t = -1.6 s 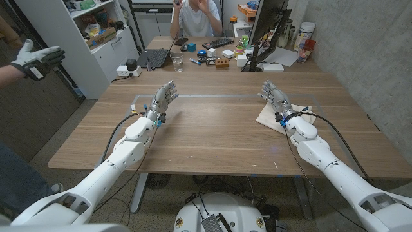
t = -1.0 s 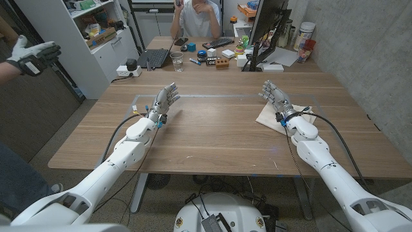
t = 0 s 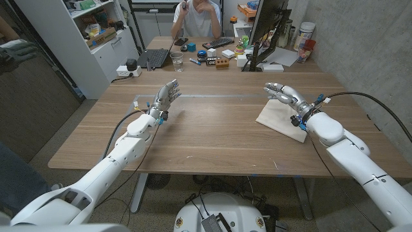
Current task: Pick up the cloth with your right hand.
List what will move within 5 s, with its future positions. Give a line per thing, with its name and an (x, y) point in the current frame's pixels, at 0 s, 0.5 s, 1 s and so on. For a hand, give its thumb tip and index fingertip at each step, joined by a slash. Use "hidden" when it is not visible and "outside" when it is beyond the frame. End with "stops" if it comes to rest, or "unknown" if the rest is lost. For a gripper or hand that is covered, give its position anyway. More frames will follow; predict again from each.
left robot hand: (176, 80)/(178, 84) (176, 79)/(179, 83) (177, 78)/(180, 82) (178, 78)/(180, 82) (178, 77)/(181, 81) (178, 76)/(181, 81) (178, 76)/(181, 81) (181, 76)/(183, 80) (182, 74)/(183, 78) stops
right robot hand: (264, 89)/(266, 84) (263, 92)/(265, 85) (261, 96)/(265, 87) (262, 101)/(266, 89) (264, 108)/(268, 92) (271, 113)/(274, 95) (278, 119)/(279, 99) (281, 124)/(282, 104) (284, 130)/(286, 110) (287, 135)/(288, 116) (288, 137)/(289, 117)
gloved human hand: (20, 40)/(36, 44) (16, 41)/(33, 45) (12, 41)/(29, 46) (10, 44)/(29, 45) (9, 49)/(32, 48) (8, 76)/(37, 52) (10, 84)/(39, 59) (16, 90)/(45, 65) (20, 97)/(51, 74) (22, 99)/(54, 77) (25, 101)/(56, 80)

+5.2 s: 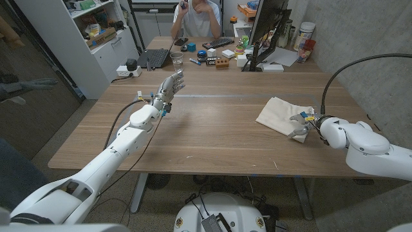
right robot hand: (288, 138)/(290, 119) (289, 140)/(290, 122) (290, 140)/(290, 123) (291, 140)/(290, 124) (293, 137)/(291, 126) (294, 134)/(292, 128) (294, 132)/(292, 127) (295, 129)/(292, 125) (298, 124)/(294, 121) (301, 117)/(297, 115) (304, 111)/(299, 109)
gloved human hand: (25, 102)/(57, 82) (27, 104)/(59, 86) (30, 104)/(60, 89) (33, 105)/(60, 92) (37, 104)/(57, 95) (39, 102)/(53, 97) (39, 100)/(49, 97) (35, 96)/(44, 94) (29, 90)/(37, 88) (22, 83)/(29, 81) (15, 75)/(22, 73)

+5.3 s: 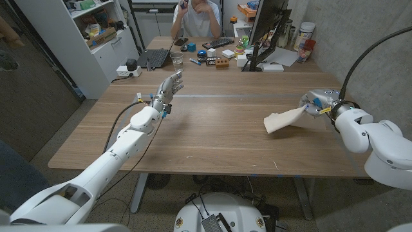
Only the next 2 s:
cream cloth: (294, 119) (299, 113) (303, 108) stops
right robot hand: (305, 107)/(301, 105) (310, 96)/(305, 94) (315, 88)/(310, 85) (318, 84)/(312, 82) (318, 84)/(312, 82)
gloved human hand: (10, 70)/(17, 68) (2, 57)/(8, 55) outside outside outside
bare human hand on the right: (196, 7)/(194, 4) (194, 13)/(192, 15) (192, 25)/(190, 28) (204, 36)/(206, 39) (205, 36)/(207, 39)

